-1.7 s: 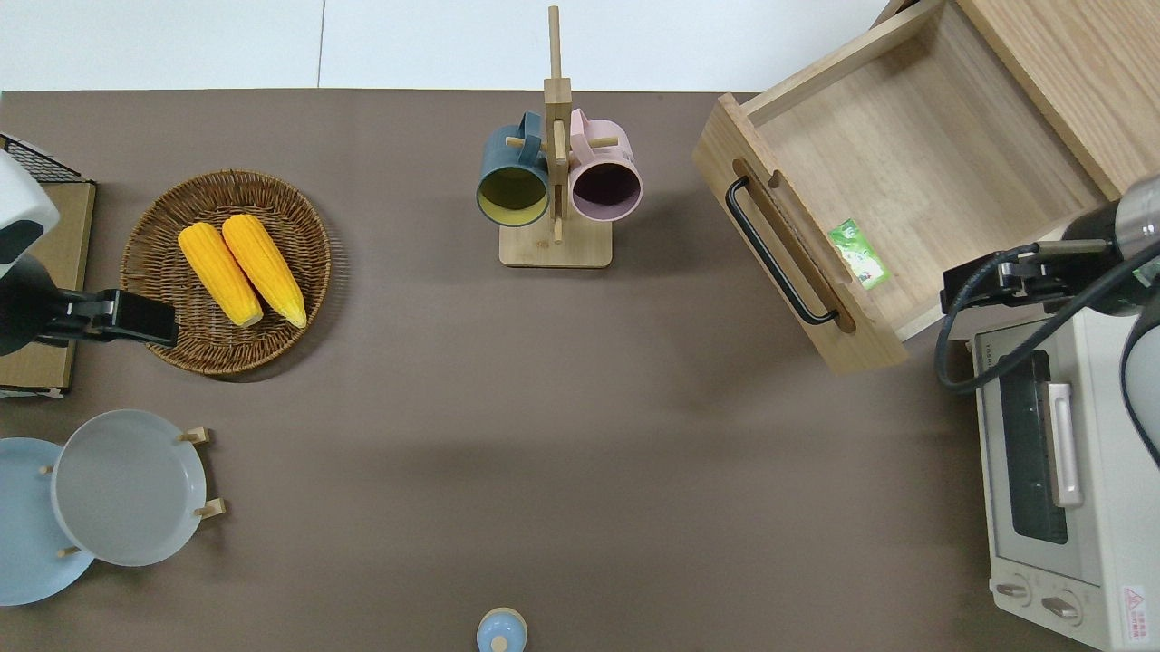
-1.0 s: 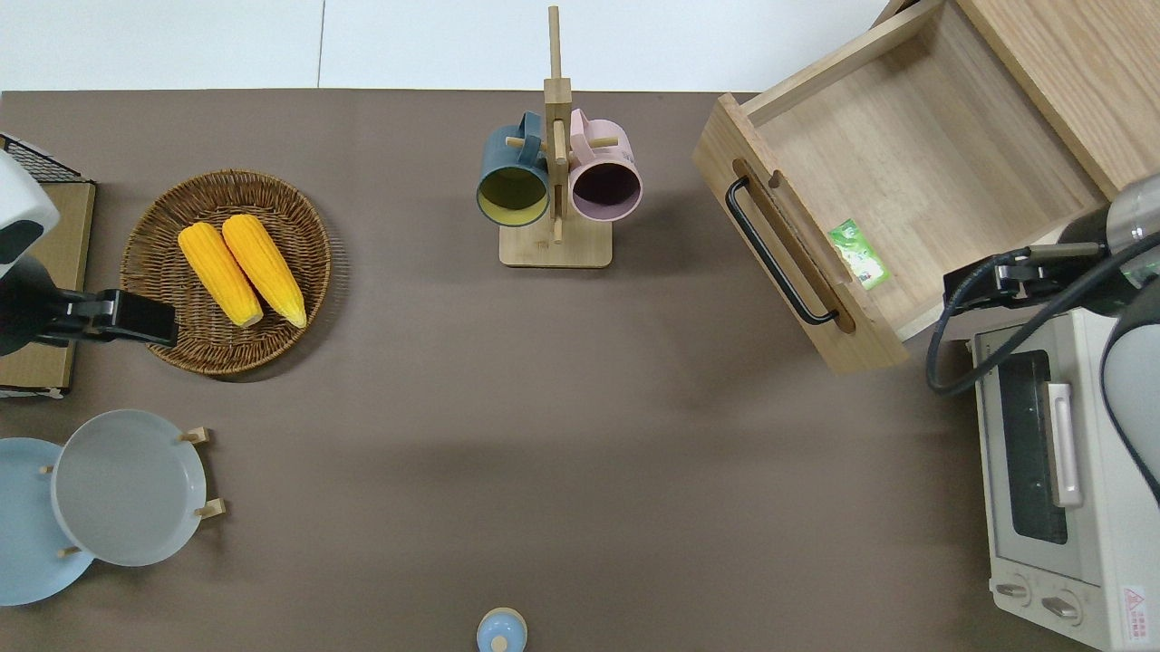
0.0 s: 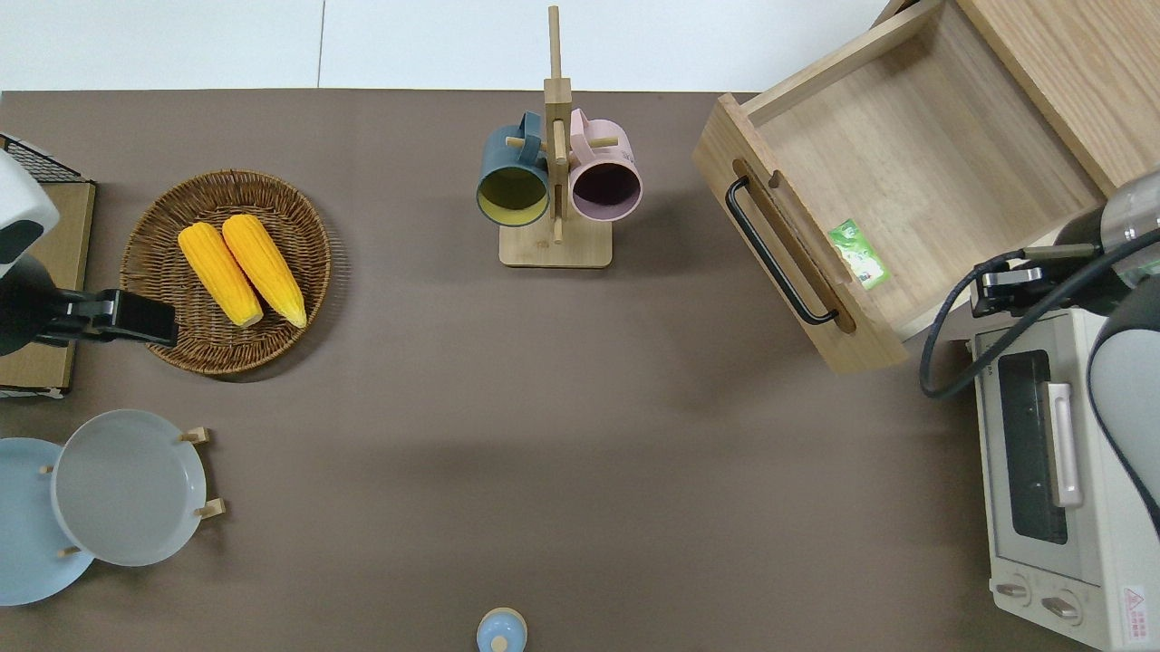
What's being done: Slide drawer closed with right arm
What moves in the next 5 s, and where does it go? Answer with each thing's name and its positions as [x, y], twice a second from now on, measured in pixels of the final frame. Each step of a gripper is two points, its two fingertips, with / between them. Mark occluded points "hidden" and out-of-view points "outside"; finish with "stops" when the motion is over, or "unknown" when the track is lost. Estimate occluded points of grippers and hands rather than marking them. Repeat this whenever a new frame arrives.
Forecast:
right gripper: [973, 290]/[975, 310] [988, 282]/[990, 303] [998, 272]/[1000, 294] [908, 284]/[910, 305] [833, 292]/[836, 313] [783, 297]/[789, 315] [732, 301]/[741, 317] [729, 287]/[740, 303] [746, 265]/[757, 282] [769, 245]/[780, 262] [799, 224]/[809, 240]

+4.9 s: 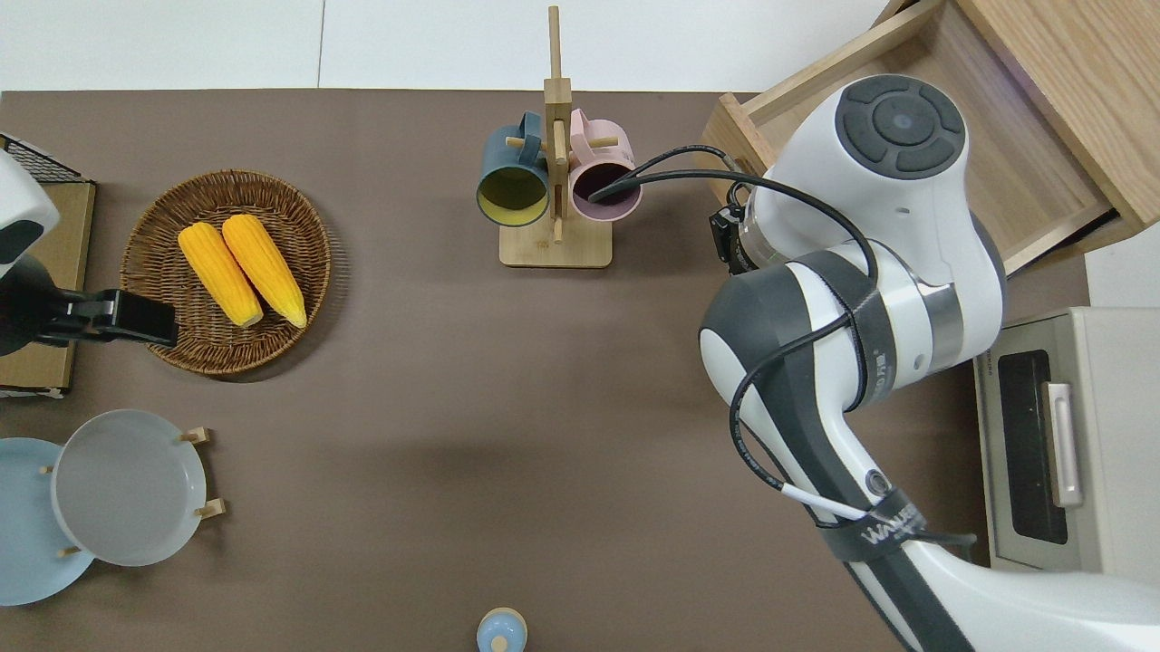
wooden drawer with black handle: [903, 181] [938, 160] [974, 139] [1010, 118] [1039, 100] [1067, 83] [1082, 73] [1091, 68] stops
right gripper: [794, 226]/[805, 243] [829, 205]/[840, 222] [864, 184]/[875, 201] [899, 164]/[910, 180] [931, 150]/[942, 167] [958, 137]/[969, 153] [974, 128]/[985, 144] [984, 122]/[995, 139] [985, 121]/[996, 138] [968, 133]/[979, 149] [942, 172]/[952, 189]

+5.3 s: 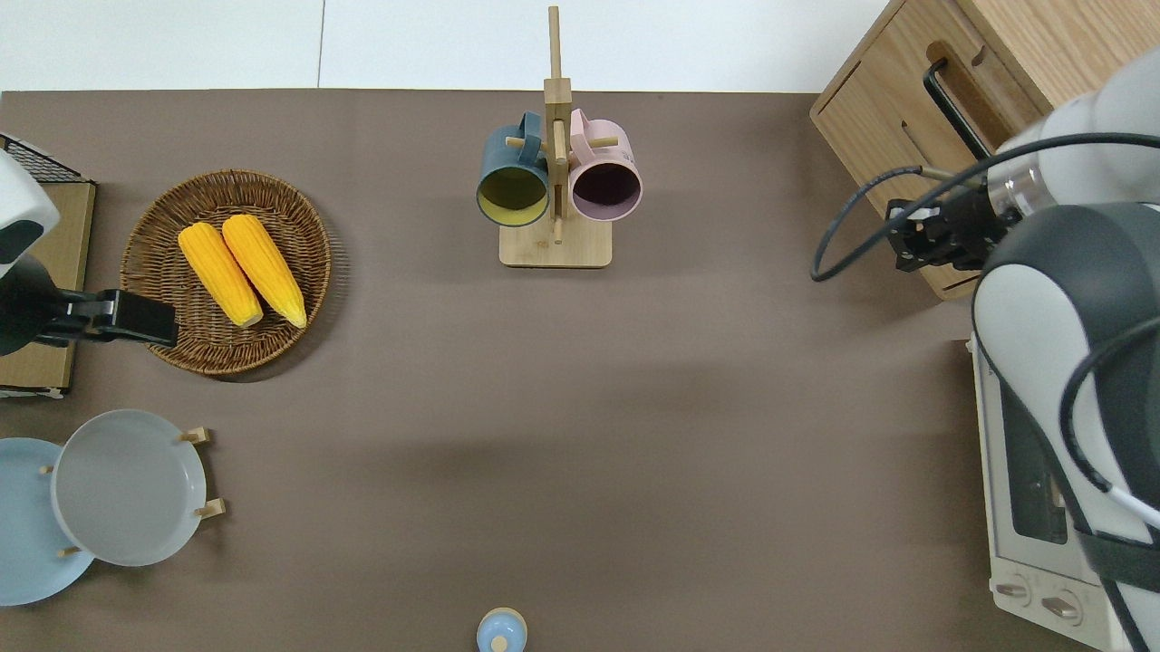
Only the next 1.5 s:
right gripper: [942, 226]/[950, 244] [968, 262]/[972, 282] [942, 270]/[946, 290] [909, 266]/[912, 290]

